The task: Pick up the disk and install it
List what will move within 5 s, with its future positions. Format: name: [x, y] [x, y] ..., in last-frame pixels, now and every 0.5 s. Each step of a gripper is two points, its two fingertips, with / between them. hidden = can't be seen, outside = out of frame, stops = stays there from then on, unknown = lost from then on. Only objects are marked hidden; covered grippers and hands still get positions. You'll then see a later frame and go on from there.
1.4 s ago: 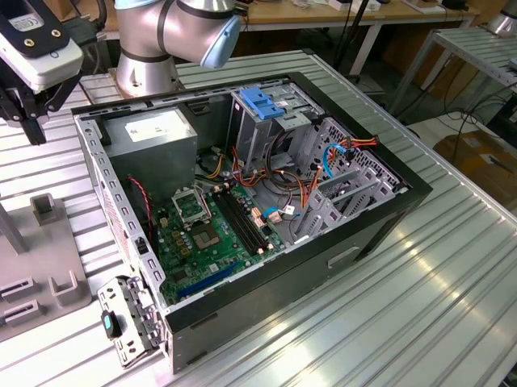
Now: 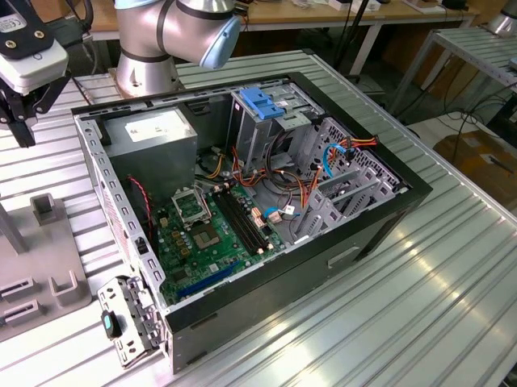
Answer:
gripper: [31, 147]/[31, 147] [31, 147]/[30, 147] [31, 147]/[30, 147] [30, 148]/[29, 148] [24, 149]/[24, 149] [19, 150]/[18, 150] [9, 152]/[8, 153] outside outside outside outside

